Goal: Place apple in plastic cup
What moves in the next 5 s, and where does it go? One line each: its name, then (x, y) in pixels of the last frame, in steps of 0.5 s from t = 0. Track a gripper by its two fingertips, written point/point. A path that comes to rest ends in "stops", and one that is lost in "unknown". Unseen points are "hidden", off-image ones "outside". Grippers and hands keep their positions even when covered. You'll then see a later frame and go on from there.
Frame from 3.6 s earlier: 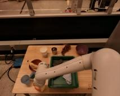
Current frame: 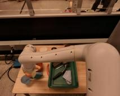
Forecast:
red apple: (29, 74) (27, 73) (26, 73) (25, 73) (24, 73) (23, 74) (23, 75) (23, 75) (23, 76) (23, 77) (23, 77)
robot's right gripper: (28, 77)/(26, 76) (27, 76)/(24, 75) (25, 76)/(23, 75) (24, 76)/(21, 76) (23, 77)/(20, 77) (22, 77)/(19, 78) (22, 79)/(19, 79) (22, 80)/(19, 80) (23, 80)/(20, 81) (22, 81)/(20, 82) (25, 81)/(16, 83)

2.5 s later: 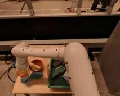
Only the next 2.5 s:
red apple: (23, 74) (23, 75) (23, 75) (23, 76) (23, 77) (23, 77)
robot's right gripper: (22, 77)/(19, 78) (22, 79)/(19, 79) (22, 80)/(19, 80) (23, 80)/(20, 81) (22, 81)/(20, 82) (25, 81)/(16, 83)

